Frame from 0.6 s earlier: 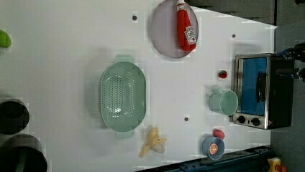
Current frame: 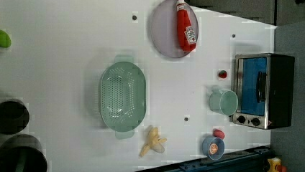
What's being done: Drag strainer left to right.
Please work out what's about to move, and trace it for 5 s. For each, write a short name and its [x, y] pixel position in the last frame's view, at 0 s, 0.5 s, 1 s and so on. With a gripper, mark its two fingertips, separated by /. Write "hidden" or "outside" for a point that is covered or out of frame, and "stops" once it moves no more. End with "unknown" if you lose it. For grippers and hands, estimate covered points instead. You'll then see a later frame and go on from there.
green oval strainer: [123, 96] [123, 96] [123, 96] [123, 96] [123, 96] [125, 96] [132, 95] [143, 94] [155, 93] [174, 94] [189, 92]
black two-finger gripper: outside outside outside [126, 97]/[134, 122] [118, 88]/[123, 111] [127, 82]/[130, 104] [133, 81]/[136, 103] [147, 81]/[148, 102] [160, 80]/[160, 101] [176, 81]/[177, 102] [190, 79]/[191, 99]

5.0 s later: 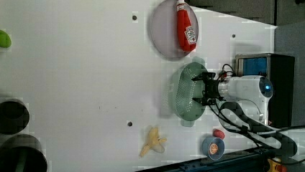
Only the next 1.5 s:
green oval strainer: [191, 92] [201, 92] [204, 91] [204, 91]
black two-finger gripper: [191, 79]/[192, 99] [204, 79]/[204, 98] [208, 80]/[209, 99] [216, 87]/[223, 106]

